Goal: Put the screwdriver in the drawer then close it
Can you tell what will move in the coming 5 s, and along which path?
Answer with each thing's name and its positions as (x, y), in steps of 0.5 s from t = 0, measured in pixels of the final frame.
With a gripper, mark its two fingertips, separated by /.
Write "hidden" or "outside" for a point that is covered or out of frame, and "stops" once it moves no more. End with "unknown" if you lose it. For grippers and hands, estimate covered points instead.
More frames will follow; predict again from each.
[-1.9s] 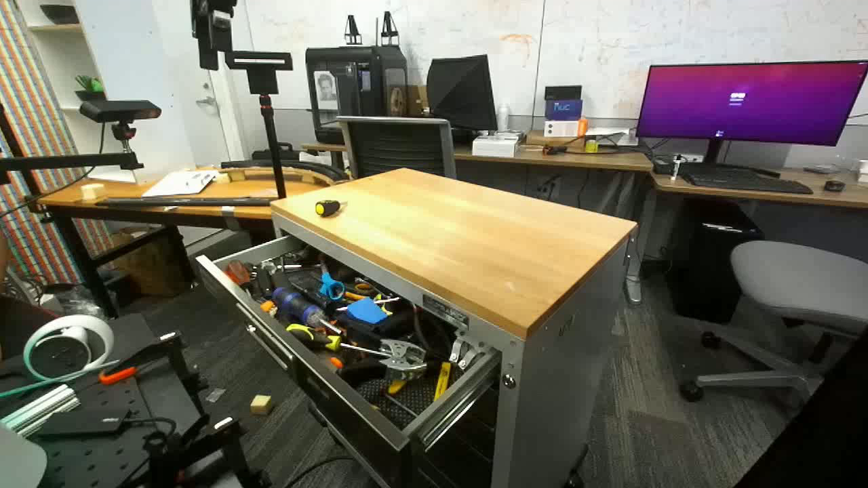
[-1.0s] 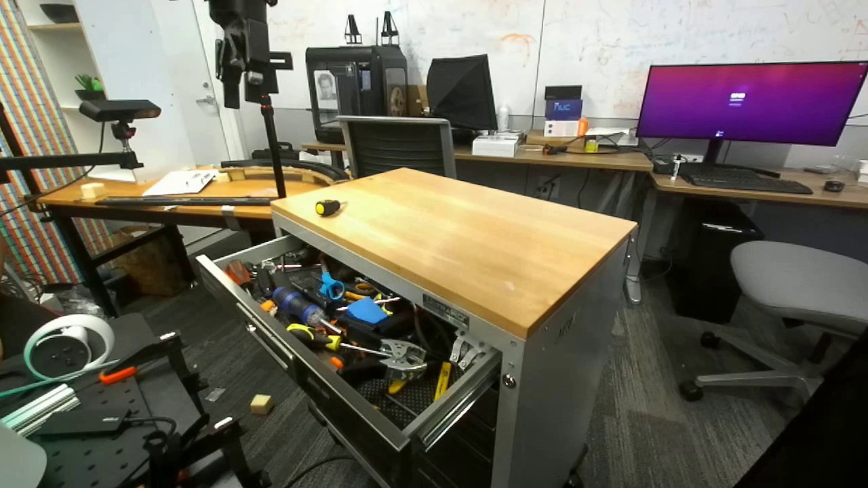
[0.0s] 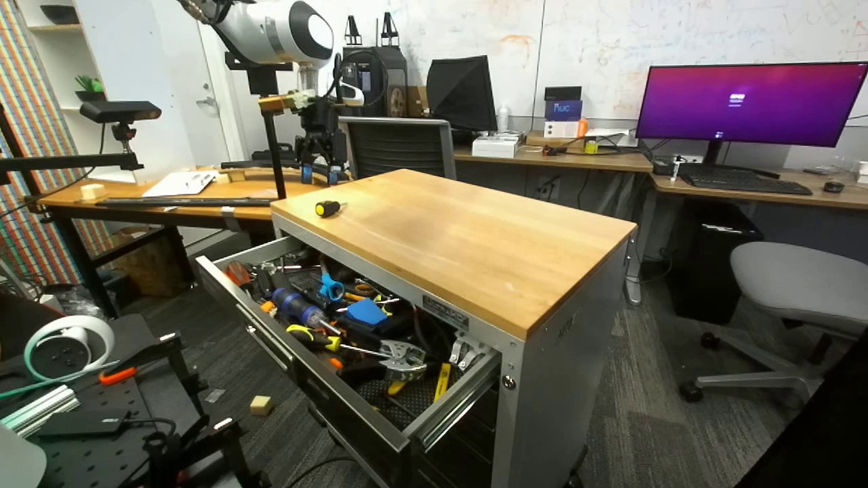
stubby black and yellow screwdriver: (330, 207) (330, 207) (330, 208) (324, 209) (290, 209) (267, 219) (289, 270) (316, 279) stops
gripper: (333, 185)/(309, 184) (333, 197)/(308, 197) (332, 205)/(315, 206) (335, 209)/(325, 210) (309, 200)/(299, 202) (262, 214)/(252, 215) (283, 225)/(268, 227) (258, 219)/(239, 221) (224, 264)/(209, 262) (213, 298)/(200, 294) (214, 303)/(209, 302)

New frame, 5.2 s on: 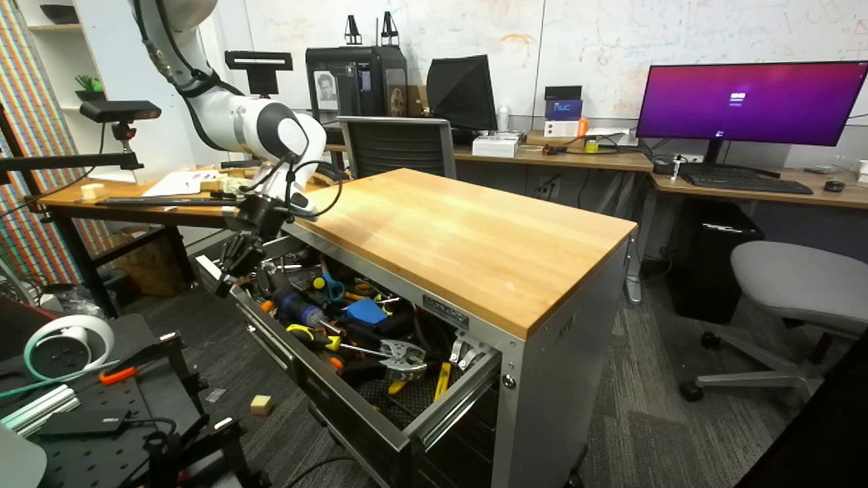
black metal tool drawer: (339, 329) (339, 329) (352, 323) (367, 317) (381, 310) (400, 300) (406, 297) (411, 295) (418, 291) stops
gripper: (221, 297)/(220, 297) (226, 297)/(215, 293) (210, 323)/(203, 317) (224, 307)/(223, 307) (254, 296)/(253, 295) (287, 299)/(287, 298) (299, 303)/(299, 302) (301, 299)/(301, 299) (309, 290)/(309, 290) (308, 291)/(308, 290) (276, 285)/(268, 281)

